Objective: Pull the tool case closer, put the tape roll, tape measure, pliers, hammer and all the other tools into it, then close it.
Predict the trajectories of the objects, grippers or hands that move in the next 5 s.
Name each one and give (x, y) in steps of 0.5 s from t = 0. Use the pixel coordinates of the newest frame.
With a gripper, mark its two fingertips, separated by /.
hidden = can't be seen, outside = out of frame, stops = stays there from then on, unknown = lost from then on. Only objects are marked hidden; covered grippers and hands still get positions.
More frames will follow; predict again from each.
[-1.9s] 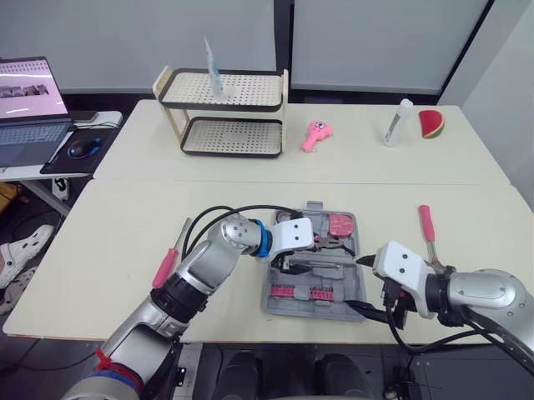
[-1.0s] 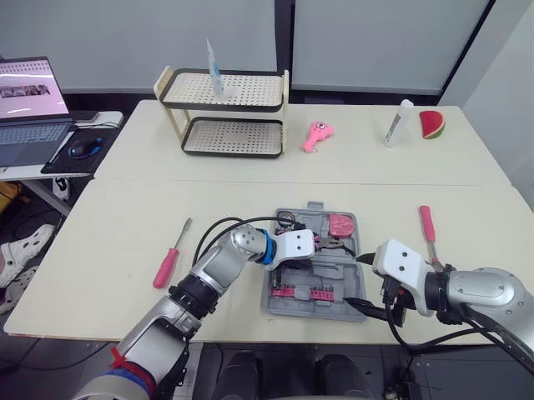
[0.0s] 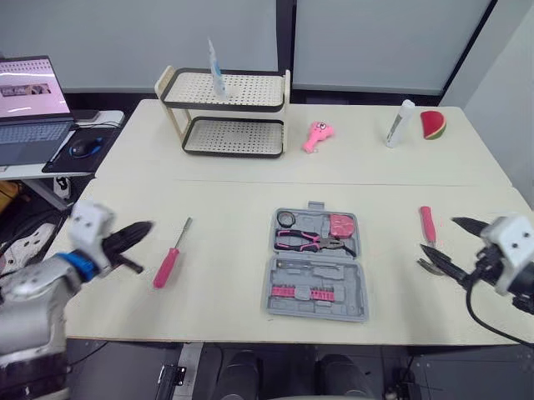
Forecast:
pink-handled hammer: (432, 243) (431, 244) (430, 244) (429, 243) (428, 243) (428, 242) (426, 242) (393, 254) (352, 267) (319, 278) (314, 277)
left gripper: (153, 222)/(153, 225) (92, 281)/(121, 282) (88, 286)/(124, 296) (216, 242)/(228, 278) (264, 236)/(267, 282) (271, 234)/(272, 280) (274, 226)/(278, 270) (260, 236)/(262, 281) (241, 251)/(240, 296) (226, 262)/(223, 308) (231, 259)/(228, 305)
right gripper: (451, 218)/(420, 245) (492, 269)/(458, 284) (494, 266)/(458, 282) (461, 249)/(430, 261) (430, 247)/(418, 259) (425, 247)/(418, 261) (428, 250)/(423, 258) (400, 258)/(397, 265) (365, 267)/(363, 274) (336, 274)/(334, 281) (331, 273)/(329, 280)

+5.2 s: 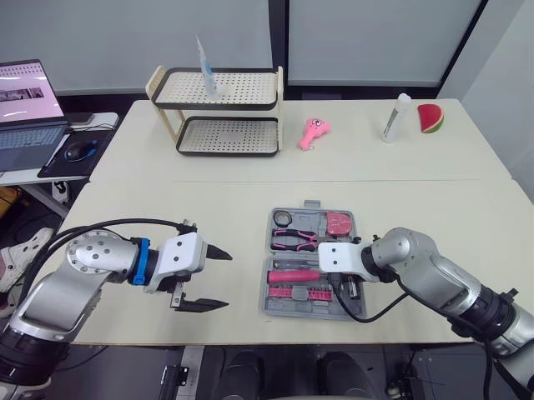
left gripper: (233, 258)/(229, 304) (234, 256)/(231, 302) (233, 256)/(231, 302) (231, 257)/(230, 302) (229, 258)/(230, 302) (149, 275)/(168, 297) (50, 295)/(90, 290) (53, 301)/(92, 297) (67, 292)/(106, 293) (107, 277)/(142, 278) (159, 260)/(189, 257)
right gripper: (329, 273)/(327, 280) (325, 272)/(322, 277) (320, 272)/(317, 276) (315, 273)/(312, 277) (310, 274)/(308, 277) (373, 274)/(369, 277) (452, 273)/(446, 277) (434, 250)/(419, 274) (380, 230)/(371, 269) (349, 230)/(347, 274) (342, 237)/(341, 282)

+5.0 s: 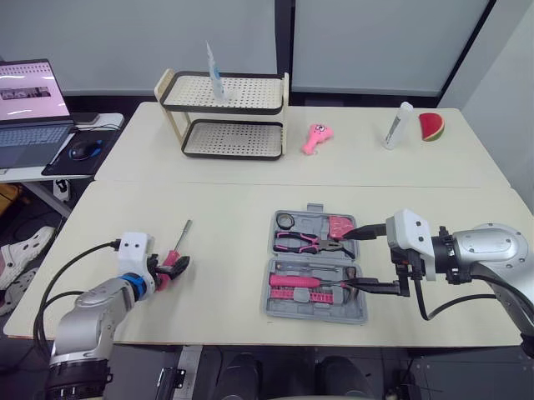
pink-handled screwdriver: (171, 261) (171, 261) (181, 259) (255, 275) (301, 295) (308, 302) (308, 307) stops
left gripper: (159, 260)/(189, 257) (167, 259)/(185, 258) (185, 255)/(192, 259) (256, 271)/(259, 280) (301, 293)/(302, 301) (310, 300)/(312, 308) (311, 304)/(313, 312) (316, 288)/(323, 311) (311, 287)/(317, 305) (304, 302)/(306, 307) (285, 280)/(287, 284)
right gripper: (342, 237)/(341, 282) (343, 239)/(341, 284) (350, 242)/(348, 288) (379, 264)/(377, 311) (392, 281)/(391, 330) (393, 283)/(392, 332) (394, 282)/(391, 330) (393, 280)/(391, 327) (391, 279)/(389, 327) (389, 276)/(387, 324) (385, 264)/(381, 299)

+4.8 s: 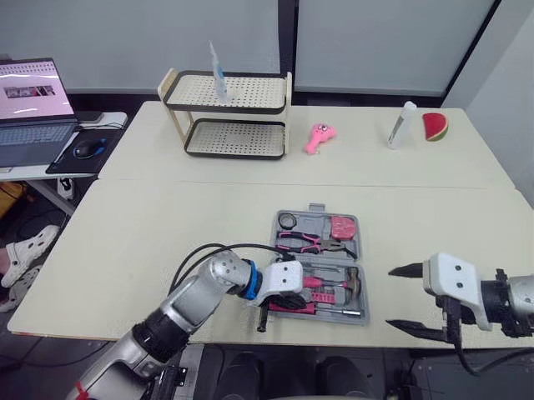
grey tool case: (317, 267) (319, 267) (316, 267) (315, 267) (315, 272) (318, 278) (319, 282) stops
pink-handled hammer: (316, 283) (317, 283) (315, 283) (314, 283) (314, 289) (316, 296) (318, 300) stops
pink-handled screwdriver: (307, 308) (308, 308) (306, 308) (305, 308) (306, 315) (309, 324) (312, 329) stops
clear tester screwdriver: (308, 267) (309, 267) (306, 267) (305, 267) (305, 273) (307, 280) (310, 284) stops
pink and black pliers: (310, 244) (310, 244) (309, 244) (307, 244) (307, 249) (307, 255) stops
pink tape measure: (343, 227) (345, 228) (342, 227) (340, 227) (341, 231) (341, 235) stops
black tape roll: (287, 221) (289, 221) (286, 221) (285, 221) (284, 226) (284, 231) stops
left gripper: (305, 302)/(306, 307) (256, 248)/(257, 251) (268, 252)/(268, 254) (277, 254)/(276, 257) (277, 260)/(276, 262) (277, 267)/(276, 270) (278, 272)/(278, 274) (273, 271)/(273, 274) (263, 270)/(262, 273) (252, 269)/(252, 272) (291, 300)/(291, 304)
right gripper: (388, 273)/(385, 321) (381, 249)/(375, 265) (367, 267)/(365, 269) (359, 262)/(358, 264) (356, 265)/(355, 268) (355, 269)/(355, 271) (358, 272)/(357, 274) (362, 273)/(361, 275) (375, 275)/(374, 277) (388, 277)/(387, 280) (387, 274)/(386, 277)

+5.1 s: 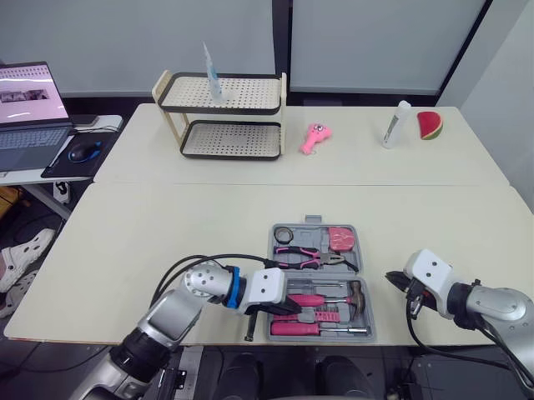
grey tool case: (319, 283) (319, 283) (319, 283) (319, 283) (318, 282) (317, 282) (315, 281) (315, 284) (321, 301) (321, 307) (320, 308)
black tape roll: (284, 236) (284, 236) (284, 236) (283, 236) (282, 237) (279, 237) (275, 237) (273, 237) hidden hidden hidden
left gripper: (301, 308)/(301, 312) (313, 316)/(314, 320) (313, 316)/(314, 320) (313, 316)/(314, 320) (313, 316)/(314, 320) (312, 317)/(312, 321) (310, 318)/(311, 321) (299, 318)/(300, 322) (247, 319)/(248, 323) (245, 308)/(245, 311) (254, 302)/(254, 305)
right gripper: (386, 273)/(385, 276) (378, 267)/(377, 269) (356, 235)/(356, 238) (346, 233)/(343, 236) (337, 230)/(332, 234) (335, 226)/(327, 235) (334, 222)/(322, 235) (338, 226)/(326, 248) (366, 263)/(364, 307) (389, 284)/(391, 316) (385, 294)/(387, 314)

